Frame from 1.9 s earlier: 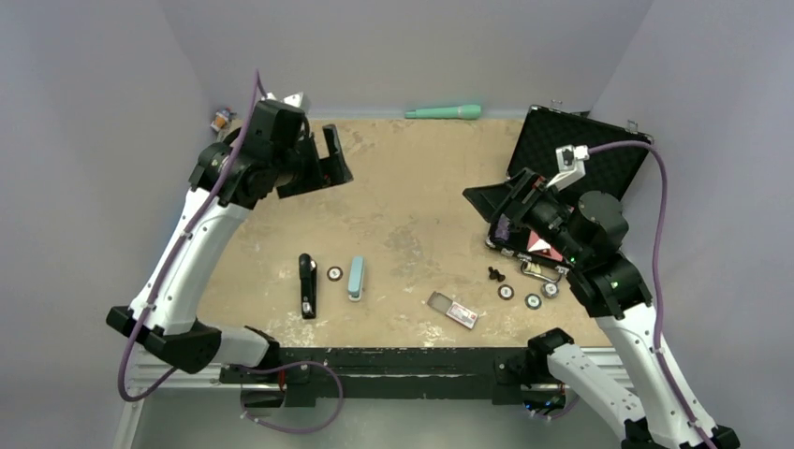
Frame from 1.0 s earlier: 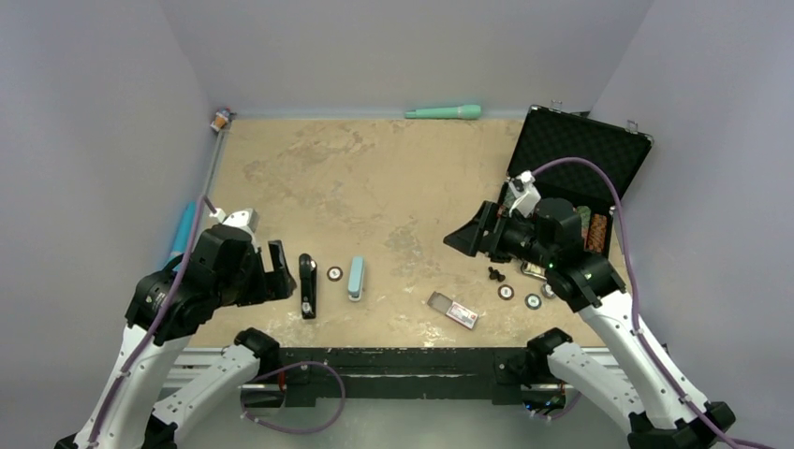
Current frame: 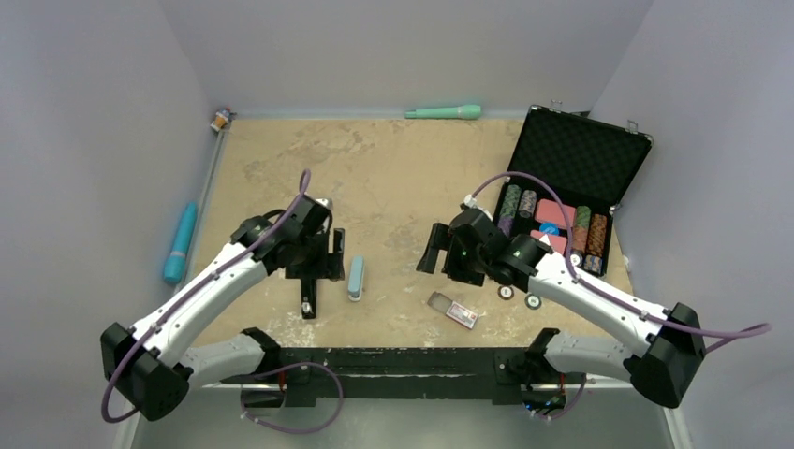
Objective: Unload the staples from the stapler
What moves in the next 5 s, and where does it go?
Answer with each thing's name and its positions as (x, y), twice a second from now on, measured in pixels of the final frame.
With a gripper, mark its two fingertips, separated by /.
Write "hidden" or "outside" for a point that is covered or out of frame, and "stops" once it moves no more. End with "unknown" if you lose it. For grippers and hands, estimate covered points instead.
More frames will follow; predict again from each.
light blue stapler: (356, 278) (356, 278) (356, 278) (354, 278) (362, 264) (378, 235) (389, 213) (388, 204) stops
robot's left gripper: (313, 276)/(343, 276) (336, 273)/(366, 276) (342, 276)/(366, 279) (342, 285)/(364, 288) (353, 286)/(364, 287) (375, 241)/(386, 241) (380, 227)/(391, 227) (376, 221)/(385, 222) stops
robot's right gripper: (419, 267)/(452, 275) (435, 249)/(468, 257) (437, 245)/(470, 252) (437, 244)/(470, 250) (438, 243)/(471, 247) (431, 222)/(463, 224) (420, 205)/(446, 198) (418, 208)/(430, 188) (412, 215)/(412, 194) (412, 223)/(404, 202) (400, 227)/(391, 209)

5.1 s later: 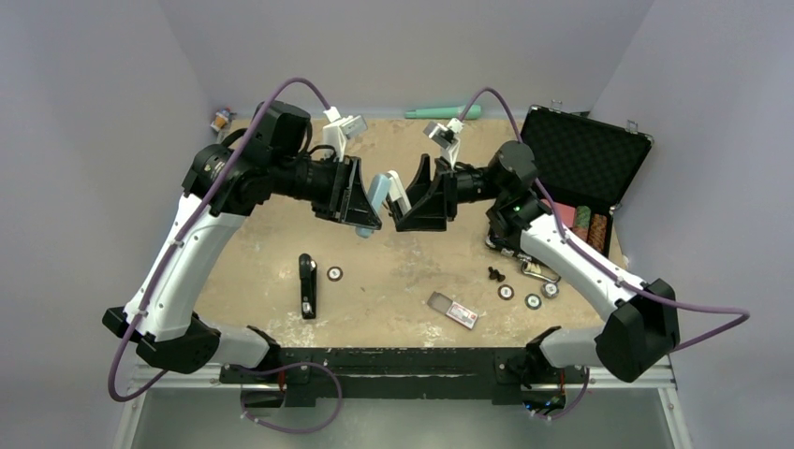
light blue stapler: (385, 202) (386, 204) (388, 205) (400, 206) (417, 207) (417, 203) (421, 201) (422, 200) (423, 202) (427, 210) (428, 214)
robot's left gripper: (373, 221)/(381, 223) (373, 222)/(380, 224) (356, 218)/(382, 227) (358, 230)/(384, 231) (398, 241)/(399, 241) (416, 237)/(416, 237) (421, 223)/(421, 223) (416, 225)/(416, 225) (416, 222)/(416, 222) (414, 224)/(414, 224) (411, 226)/(411, 226)
robot's right gripper: (396, 226)/(389, 213) (392, 226)/(389, 220) (389, 223)/(388, 219) (409, 210)/(417, 210) (423, 223)/(433, 223) (420, 220)/(430, 220) (423, 215)/(433, 215) (427, 213)/(437, 213) (426, 215)/(436, 214) (430, 226)/(441, 226) (430, 232)/(440, 231)

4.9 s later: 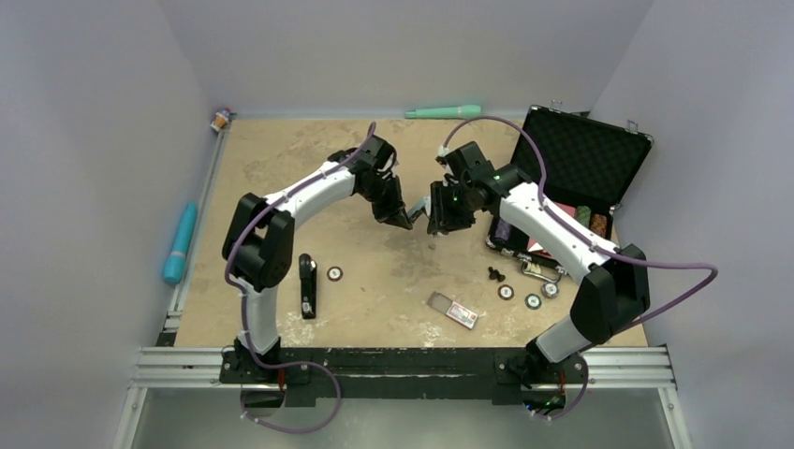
light blue stapler: (428, 213) (429, 222) (425, 218) (420, 217) (410, 216) (396, 207) (392, 201) (387, 196) stops
robot's left gripper: (411, 226)/(411, 226) (392, 232)/(399, 230) (368, 233)/(388, 227) (372, 217)/(391, 213) (359, 198)/(384, 198) (365, 182)/(380, 189) (377, 180)/(385, 187) (386, 181)/(395, 186) (387, 178)/(396, 180) stops
robot's right gripper: (430, 232)/(440, 231) (430, 235)/(441, 234) (426, 232)/(436, 231) (421, 223)/(431, 222) (410, 229)/(417, 227) (398, 223)/(400, 219) (393, 218)/(392, 212) (389, 214)/(388, 209) stops

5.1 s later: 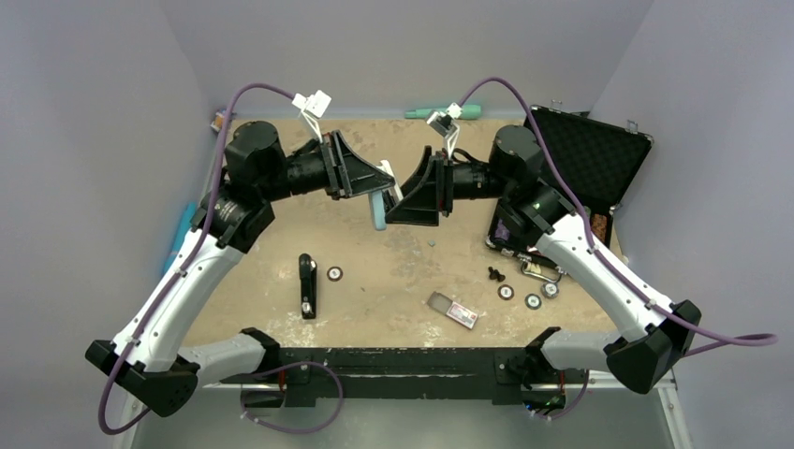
light blue stapler: (383, 195) (367, 193) (354, 206) (341, 206) (321, 199) (313, 197) (318, 192) stops
robot's left gripper: (388, 178)/(393, 177) (368, 178)/(376, 174) (353, 204)/(361, 197) (335, 208)/(341, 200) (317, 201)/(320, 192) (305, 213)/(312, 189) (292, 211)/(303, 183) (270, 213)/(289, 184) (280, 243)/(310, 228) (291, 271)/(318, 262) (302, 276)/(318, 270)
robot's right gripper: (386, 217)/(386, 203) (392, 193)/(414, 185) (404, 207)/(433, 204) (420, 198)/(452, 199) (422, 192)/(455, 195) (421, 193)/(454, 195) (423, 194)/(455, 194) (428, 204)/(460, 203) (427, 216)/(456, 214) (425, 222)/(452, 220) (429, 225)/(455, 223)

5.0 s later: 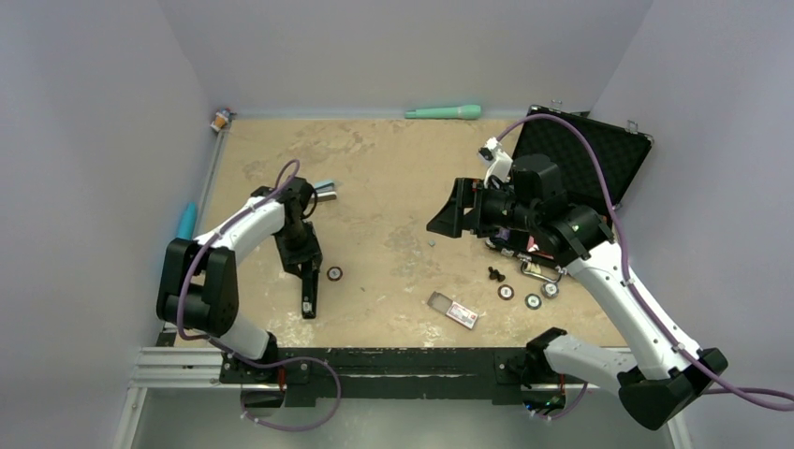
black stapler: (309, 285) (311, 286) (308, 263) (312, 236) (347, 220) (365, 205) (386, 206) (414, 202) (425, 201) stops
robot's left gripper: (302, 276)/(318, 270) (303, 280)/(314, 276) (299, 255)/(310, 252) (302, 228)/(313, 224) (335, 211)/(344, 208) (353, 196)/(360, 192) (376, 197)/(382, 193) (404, 192)/(410, 188) (417, 190)/(421, 187) stops
robot's right gripper: (429, 225)/(455, 223) (428, 227)/(454, 224) (427, 228)/(453, 225) (420, 224)/(442, 220) (410, 223)/(424, 218) (409, 222)/(415, 217) (416, 220)/(422, 215) (428, 217)/(433, 212) (428, 211)/(427, 205) (430, 208)/(425, 198) (426, 201)/(421, 194)

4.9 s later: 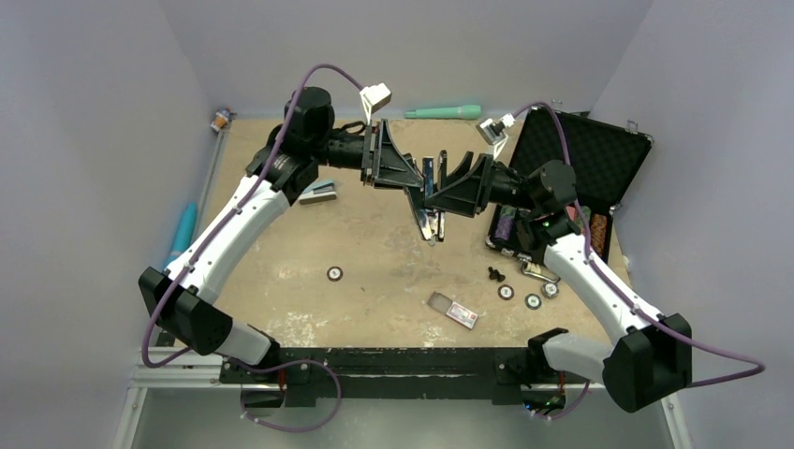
black stapler: (427, 197) (428, 197) (428, 197) (427, 205) (429, 200) (435, 214) (433, 227) (432, 229) (431, 228) stops
robot's left gripper: (421, 185)/(423, 181) (423, 186)/(425, 183) (423, 186)/(426, 184) (418, 192)/(424, 189) (390, 199)/(407, 193) (369, 212)/(389, 205) (387, 208)/(387, 208) (408, 201)/(408, 201) (418, 201)/(418, 201) (418, 205)/(418, 205) (413, 215)/(413, 215)
robot's right gripper: (426, 200)/(421, 193) (425, 200)/(421, 194) (424, 202)/(423, 201) (425, 208)/(424, 208) (424, 212)/(427, 212) (435, 211)/(445, 212) (428, 233)/(439, 233) stops

